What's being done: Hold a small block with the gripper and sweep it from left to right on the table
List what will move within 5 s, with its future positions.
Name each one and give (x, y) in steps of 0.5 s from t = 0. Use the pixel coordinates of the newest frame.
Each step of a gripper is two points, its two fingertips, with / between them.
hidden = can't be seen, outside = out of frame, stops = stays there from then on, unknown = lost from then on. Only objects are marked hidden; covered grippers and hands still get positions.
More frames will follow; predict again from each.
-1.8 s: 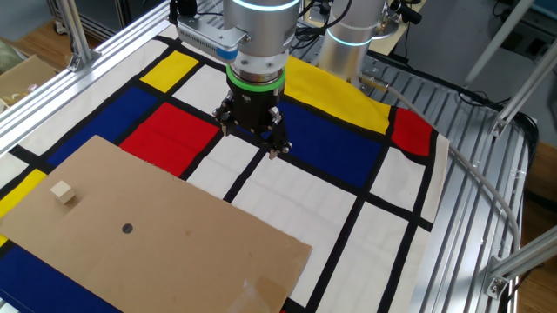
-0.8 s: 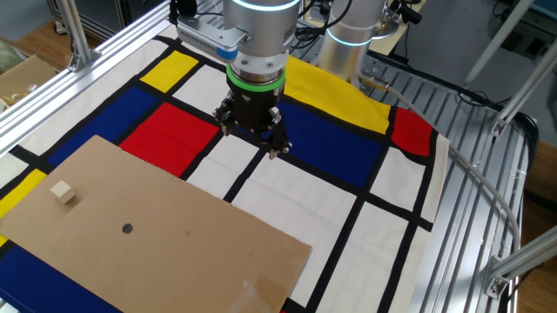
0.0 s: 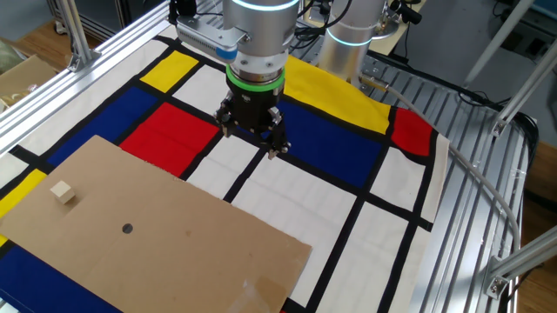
gripper: (271, 156)/(230, 136) (262, 154)/(239, 146) (251, 150)/(249, 150) (249, 151)/(249, 151) (225, 161)/(225, 161) (176, 172)/(176, 172) (130, 175)/(130, 175) (93, 172)/(93, 172) (71, 168)/(71, 168) (59, 170)/(59, 170) (50, 176)/(50, 176)

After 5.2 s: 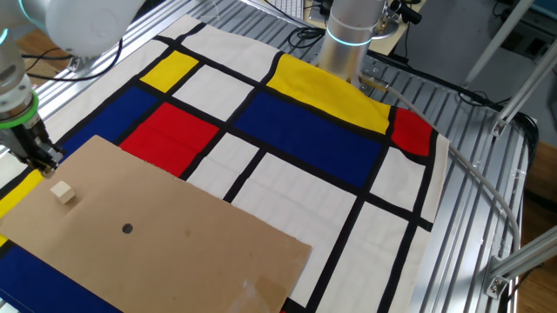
gripper: (50, 175)/(50, 175) (49, 179)/(49, 179) (51, 180)/(51, 180) (53, 185)/(53, 185) (56, 188)/(56, 188) (58, 187)/(58, 187) (62, 190)/(52, 184) (66, 192)/(51, 183) stops

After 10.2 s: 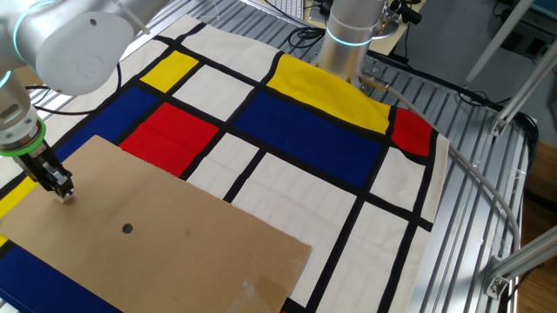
small wooden block: (62, 190) (62, 190) (63, 192) (64, 193) (64, 193) (67, 195) (69, 196) (70, 198) (74, 200) (79, 201) (79, 201)
gripper: (70, 199)/(61, 193) (71, 199)/(63, 193) (73, 200)/(64, 194) (74, 202)/(65, 196) (76, 203)/(67, 197) (79, 204)/(70, 198) (84, 206)/(75, 200) (87, 207)/(78, 201) (92, 210)/(83, 204) (102, 214)/(93, 207) (113, 218)/(104, 211)

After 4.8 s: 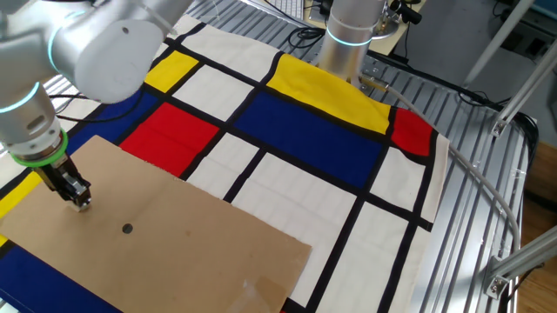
small wooden block: (79, 201) (79, 201) (79, 201) (103, 211) (111, 215) (120, 218) (130, 220) (133, 222) (141, 223) (145, 226) (151, 226)
gripper: (98, 212)/(89, 206) (108, 216)/(100, 210) (118, 220)/(109, 213) (126, 224)/(117, 217) (133, 225)/(125, 218) (138, 227)/(130, 219) (145, 228)/(138, 220) (152, 229)/(145, 221) (156, 230)/(148, 222) stops

